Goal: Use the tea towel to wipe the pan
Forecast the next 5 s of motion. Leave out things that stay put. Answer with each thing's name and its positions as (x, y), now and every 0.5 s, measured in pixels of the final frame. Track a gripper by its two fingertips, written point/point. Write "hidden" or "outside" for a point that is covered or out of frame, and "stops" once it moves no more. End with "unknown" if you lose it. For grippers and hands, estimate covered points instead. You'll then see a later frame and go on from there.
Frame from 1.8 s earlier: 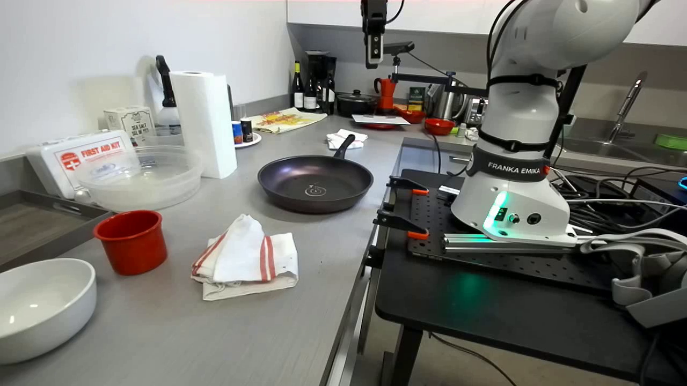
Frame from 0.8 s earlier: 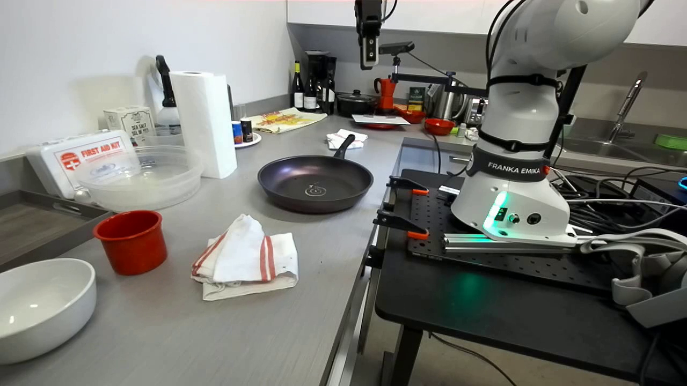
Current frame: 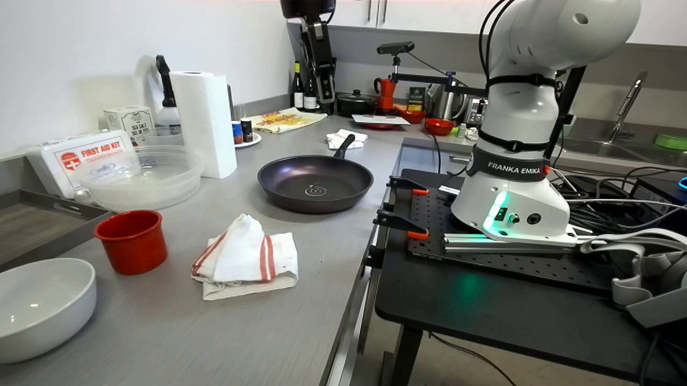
gripper: (318, 91)/(326, 102) (277, 108)/(292, 124) (238, 138)/(260, 152) (227, 167)/(258, 177) (228, 194)/(263, 200) (209, 212)/(244, 219) (199, 222)/(231, 229) (195, 228)/(229, 236) (200, 221)/(236, 232) (216, 217)/(251, 228) (234, 223)/(268, 233)

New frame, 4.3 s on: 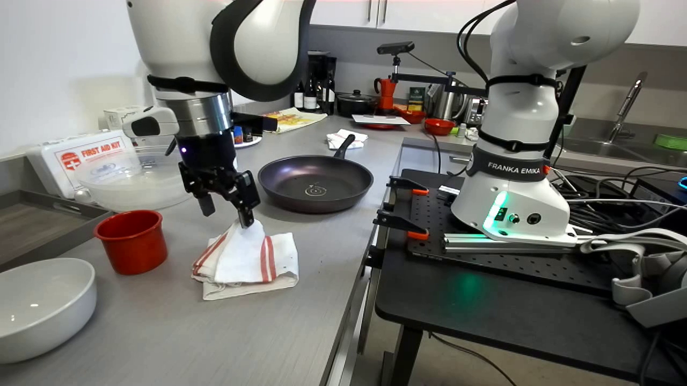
white tea towel with red stripes: (246, 261) (246, 261) (246, 261) (245, 261) (245, 261) (226, 240) (208, 220) (198, 187) (224, 148) (265, 136) (294, 138)
gripper: (210, 215)/(246, 227) (230, 222)/(265, 232) (235, 225)/(269, 235) (234, 229)/(263, 238) (240, 235)/(252, 239) (242, 235)/(246, 236) (225, 209)/(229, 211) (212, 147)/(214, 149) (241, 118)/(241, 119) (283, 113)/(282, 113) (316, 116)/(314, 116)

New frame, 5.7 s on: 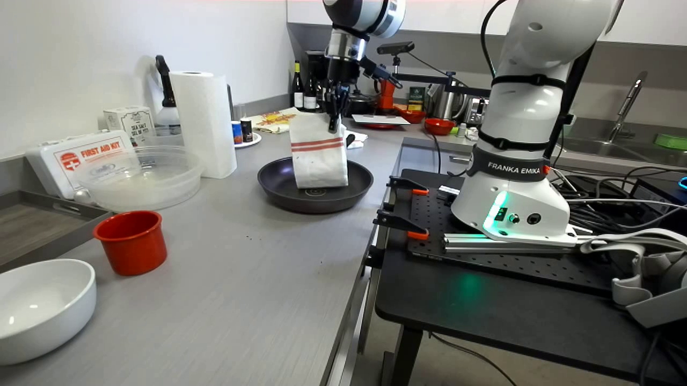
white tea towel with red stripes: (319, 152) (316, 163) (304, 173) (296, 179) (293, 183) (291, 185) (293, 185) (302, 180) (316, 173) (321, 171) (332, 169)
black frying pan: (316, 181) (316, 181) (316, 181) (316, 181) (315, 182) (313, 183) (314, 182) (323, 177) (335, 171) stops
gripper: (334, 132)/(332, 132) (329, 146)/(327, 146) (315, 157)/(314, 157) (298, 171)/(297, 172) (288, 188)/(286, 189) (279, 198)/(278, 198) (280, 198)/(279, 198) (295, 190)/(293, 190) (310, 181)/(308, 181) (314, 178)/(312, 178) (332, 172)/(329, 172)

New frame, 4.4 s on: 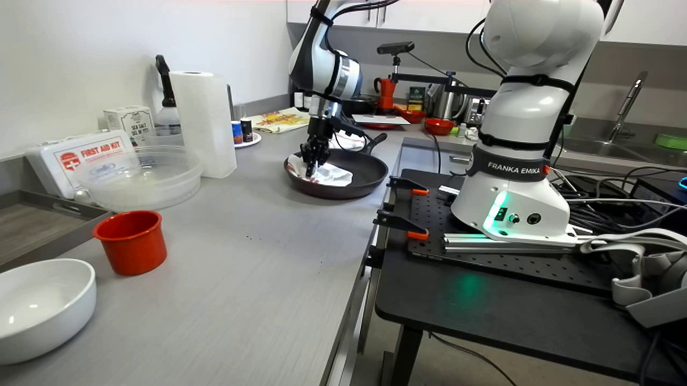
white tea towel with red stripes: (319, 172) (330, 169) (341, 167) (324, 173) (314, 178) (301, 182) (288, 187) (289, 187) (298, 181) (310, 173) (304, 175)
black frying pan: (337, 170) (337, 170) (337, 170) (336, 171) (331, 174) (321, 180) (310, 184) stops
gripper: (312, 179)/(310, 179) (328, 173)/(326, 173) (336, 171)/(334, 171) (314, 183)/(312, 183) (304, 189)/(302, 189) (288, 192)/(287, 192) (277, 195)/(276, 195) (286, 192)/(285, 192) (305, 182)/(304, 182) (322, 171)/(320, 171) (317, 173)/(315, 173)

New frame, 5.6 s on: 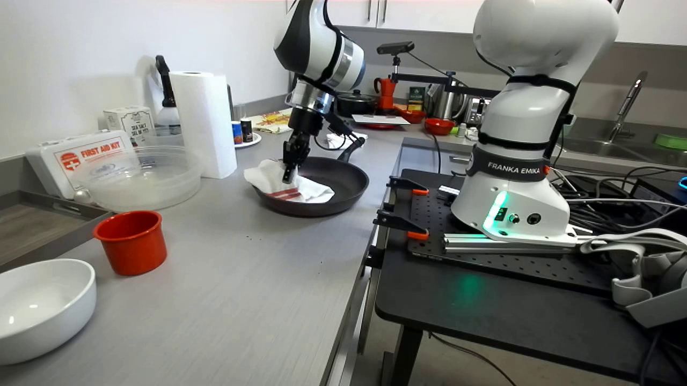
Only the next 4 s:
white tea towel with red stripes: (287, 183) (261, 161) (233, 168) (221, 178) (266, 186) (281, 186) (259, 214) (252, 241) (268, 267)
gripper: (288, 183)/(286, 183) (266, 149)/(265, 150) (238, 131)/(237, 132) (237, 150)/(236, 152) (286, 148)/(287, 149) (289, 148)/(290, 149) (266, 174)/(267, 176) (253, 200)/(255, 202) (241, 191)/(250, 202)

